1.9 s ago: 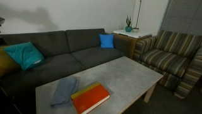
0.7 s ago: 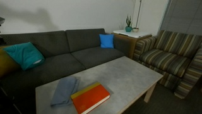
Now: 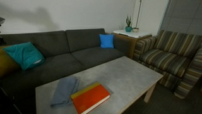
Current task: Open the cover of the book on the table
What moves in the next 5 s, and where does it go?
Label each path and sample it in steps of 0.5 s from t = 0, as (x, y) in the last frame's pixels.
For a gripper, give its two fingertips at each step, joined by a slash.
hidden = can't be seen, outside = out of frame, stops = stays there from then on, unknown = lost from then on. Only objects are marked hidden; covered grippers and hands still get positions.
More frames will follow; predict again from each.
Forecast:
gripper: outside outside/(40, 4) outside/(43, 5) outside/(53, 1) (93, 2)/(78, 12) (93, 3)/(79, 12) outside/(83, 9) (114, 16)/(97, 22) (116, 15)/(100, 20) (111, 23)/(101, 27) (101, 53)/(93, 47)

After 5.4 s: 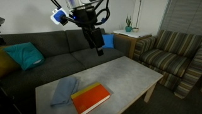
gripper: (101, 54)/(93, 47) (101, 49)/(94, 44) (95, 52)/(93, 49) (98, 74)/(95, 68) (99, 74)/(97, 68) (103, 78)/(101, 72) (115, 104)/(108, 94) (113, 103)/(107, 93) outside/(105, 104) outside/(107, 113) outside/(103, 113)

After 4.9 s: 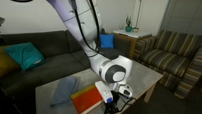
orange hardcover book: (91, 98) (90, 98) (90, 98) (89, 98) (89, 97) (89, 96) (89, 94) (89, 93) stops
gripper: outside/(106, 113) (98, 109)/(98, 109) (96, 105)/(96, 105) (95, 106)/(95, 106) (92, 108)/(92, 108) (89, 106)/(89, 106) (91, 100)/(91, 99) (92, 92)/(92, 92) (93, 88)/(93, 87) (100, 97)/(100, 97) (102, 99)/(102, 99)

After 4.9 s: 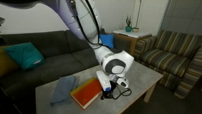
orange hardcover book: (89, 93) (89, 93) (89, 93) (89, 93) (89, 93) (87, 92) (86, 89) (86, 87) (86, 85) (86, 84) (84, 82)
folded blue cloth: (64, 90) (64, 90) (64, 90) (64, 90) (64, 90) (63, 88) (63, 86) stops
gripper: (102, 99)/(102, 99) (102, 99)/(102, 99) (102, 100)/(102, 100) (96, 103)/(96, 103) (91, 103)/(91, 103) (89, 102)/(89, 102) (87, 96)/(87, 96) (90, 87)/(90, 87) (89, 79)/(89, 79) (85, 72)/(85, 72) (79, 72)/(79, 72)

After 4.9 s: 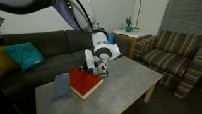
gripper: (80, 71)/(80, 71) (75, 74)/(75, 74) (71, 74)/(71, 74) (68, 74)/(68, 74) (66, 73)/(66, 73) (65, 73)/(65, 73) (65, 73)/(65, 73) (65, 73)/(65, 73) (68, 72)/(68, 72) (69, 69)/(69, 69) (67, 69)/(67, 69)

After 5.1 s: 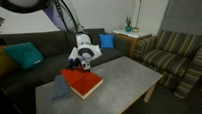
gripper: (67, 69)/(67, 69) (63, 72)/(64, 72) (62, 74)/(62, 74) (63, 75)/(63, 75) (69, 74)/(69, 74) (70, 73)/(70, 73) (70, 73)/(70, 73) (74, 74)/(74, 74) (72, 77)/(72, 77) (74, 76)/(74, 76) (78, 72)/(78, 72)

